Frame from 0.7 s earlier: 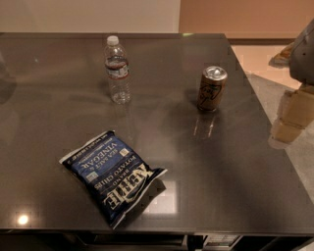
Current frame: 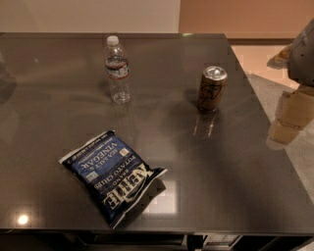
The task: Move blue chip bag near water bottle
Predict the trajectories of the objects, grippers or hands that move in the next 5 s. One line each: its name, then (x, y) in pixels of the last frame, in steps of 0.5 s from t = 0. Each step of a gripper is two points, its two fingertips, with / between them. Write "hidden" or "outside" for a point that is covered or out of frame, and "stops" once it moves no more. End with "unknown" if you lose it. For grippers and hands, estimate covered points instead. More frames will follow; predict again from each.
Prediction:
blue chip bag: (112, 175) (112, 175) (112, 175) (112, 175) (112, 175) (112, 175) (112, 175) (112, 168) (117, 152) (127, 132) (132, 119)
robot gripper: (274, 146)/(269, 64) (216, 152)/(211, 76) (178, 163)/(172, 88) (159, 182)/(151, 104) (149, 201)/(139, 120) (143, 214)/(131, 134) (139, 213)/(128, 144) (137, 189)/(131, 157) (140, 166)/(138, 153) (146, 139)/(145, 131) (150, 125)/(148, 118)

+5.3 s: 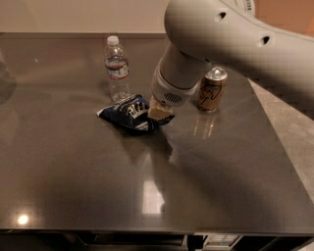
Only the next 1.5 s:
blue chip bag: (135, 113) (135, 117) (136, 120) (136, 122)
robot gripper: (152, 118)/(151, 111) (152, 128)/(152, 101) (152, 138)/(153, 92) (152, 145)/(154, 86)

